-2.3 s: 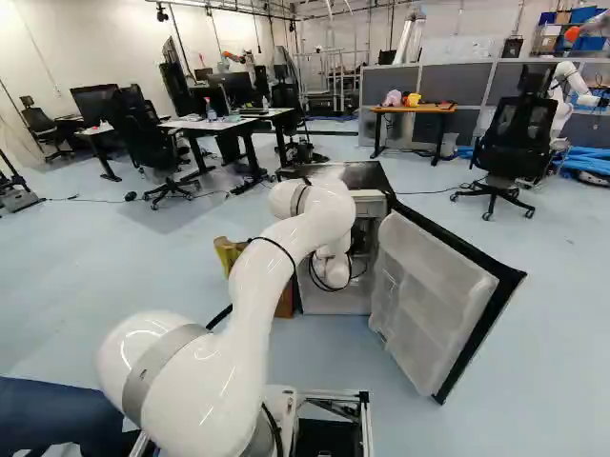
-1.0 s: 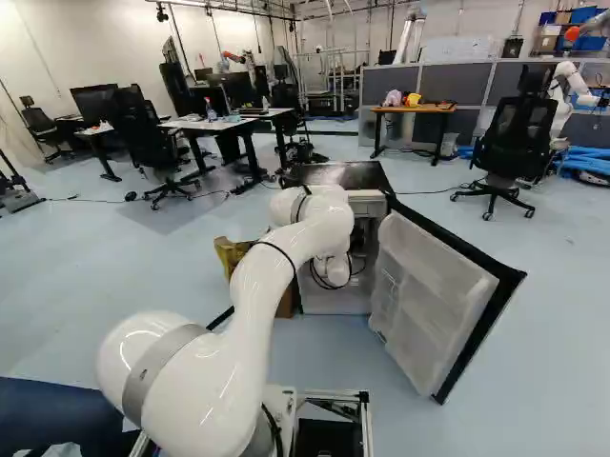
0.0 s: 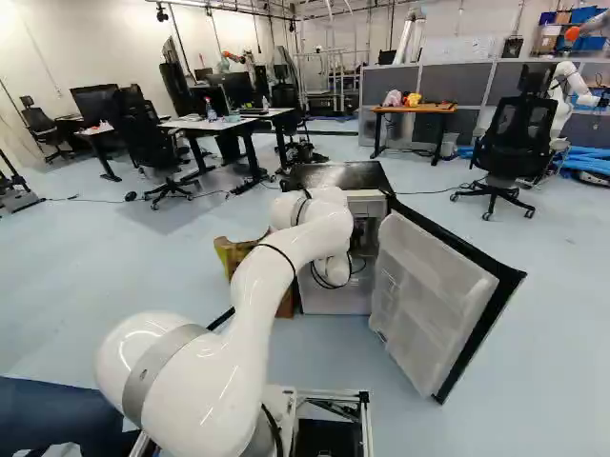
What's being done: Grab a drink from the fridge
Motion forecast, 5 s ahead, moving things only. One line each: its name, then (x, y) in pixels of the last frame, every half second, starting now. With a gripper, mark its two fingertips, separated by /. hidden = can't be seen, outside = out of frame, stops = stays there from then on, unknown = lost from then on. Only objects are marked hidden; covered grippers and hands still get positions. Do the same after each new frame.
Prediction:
red soda can: hidden hidden hidden hidden hidden (345, 238) (343, 239) (340, 240) (338, 241) (333, 241) (330, 239)
black two-finger gripper: (347, 229)/(359, 229) (346, 231)/(359, 231) (345, 232)/(358, 232) (343, 234)/(357, 234) (341, 235)/(355, 235) (339, 236)/(353, 236) (336, 237)/(350, 237) (333, 238)/(348, 238) (330, 238)/(346, 238) (326, 237)/(342, 237) (322, 235)/(340, 235)

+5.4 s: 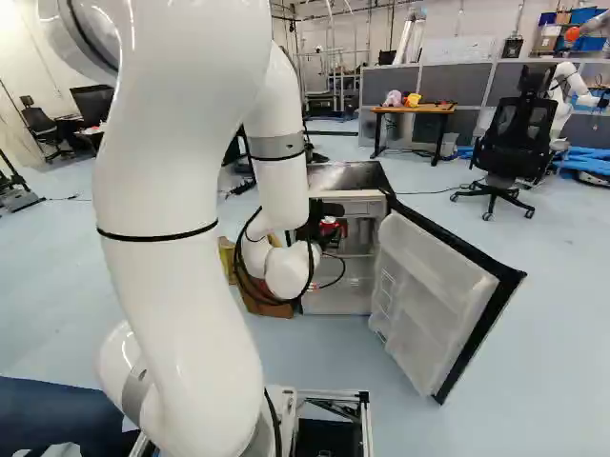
red soda can: (329, 235) (328, 229) (328, 225) (328, 220) (328, 212) (329, 204) (329, 197) (330, 192) (329, 186) (328, 181) (327, 177)
black two-finger gripper: (321, 231)/(338, 231) (320, 226)/(337, 226) (319, 221)/(337, 221) (320, 216)/(338, 216) (320, 208)/(338, 208) (321, 200)/(338, 200) (321, 193)/(338, 193) (322, 187)/(338, 187) (322, 181)/(338, 181) (320, 176)/(337, 176) (319, 173)/(335, 173)

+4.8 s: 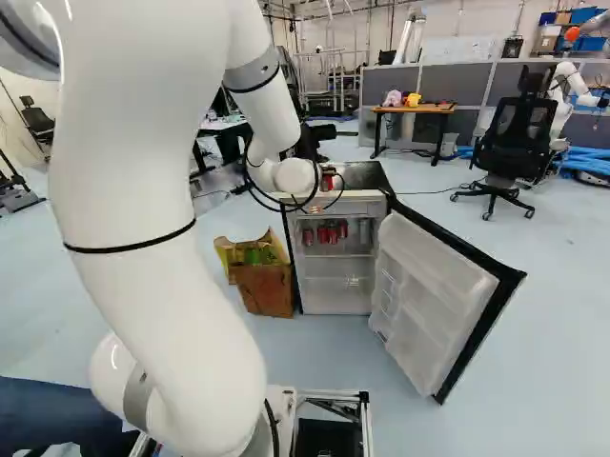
black two-finger gripper: (319, 173)/(335, 173) (319, 172)/(335, 172) (319, 170)/(335, 170) (318, 169)/(336, 169) (313, 170)/(342, 170) (310, 171)/(346, 171) (312, 174)/(353, 174) (322, 175)/(365, 176) (333, 177)/(378, 179) (343, 182)/(393, 185) (355, 188)/(408, 195)

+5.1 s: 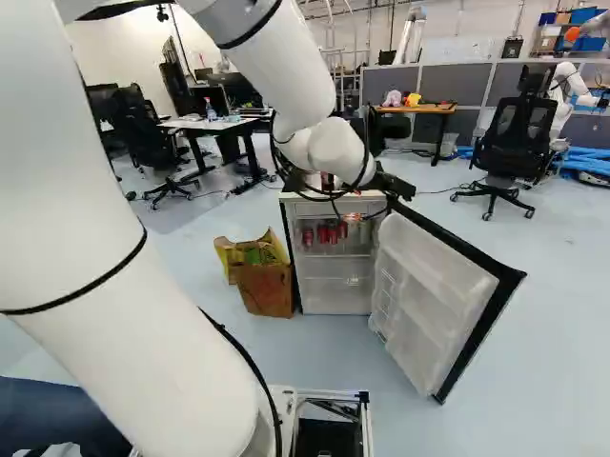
black two-finger gripper: (357, 189)/(411, 197) (373, 196)/(426, 207) (388, 203)/(442, 217) (402, 205)/(456, 222) (415, 205)/(469, 226) (429, 205)/(482, 230) (436, 205)/(484, 233) (440, 206)/(484, 236) (443, 208)/(485, 238) (445, 210)/(485, 240) (443, 214)/(483, 243)

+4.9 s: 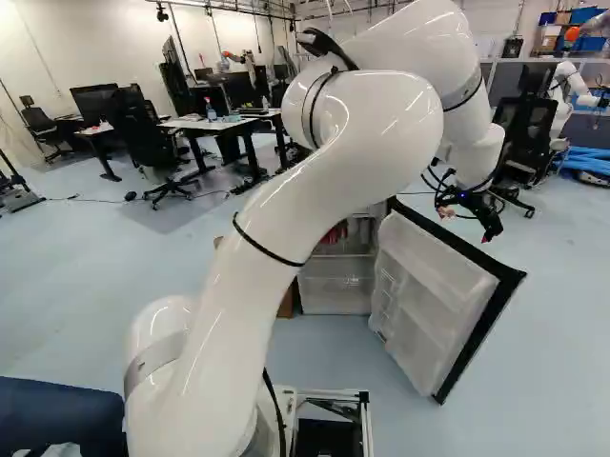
black mini fridge door with white lining: (439, 296) (439, 296) (432, 299) (425, 303) (405, 303) (384, 303) (365, 303) (356, 297) (350, 291) (346, 285) (342, 279)
black two-finger gripper: (444, 212)/(483, 242) (438, 220)/(480, 248) (435, 226)/(477, 257) (432, 231)/(473, 266) (419, 238)/(460, 272) (407, 245)/(448, 279) (393, 252)/(435, 285) (378, 255)/(421, 284) (362, 257)/(407, 280) (347, 255)/(394, 271) (333, 251)/(379, 259)

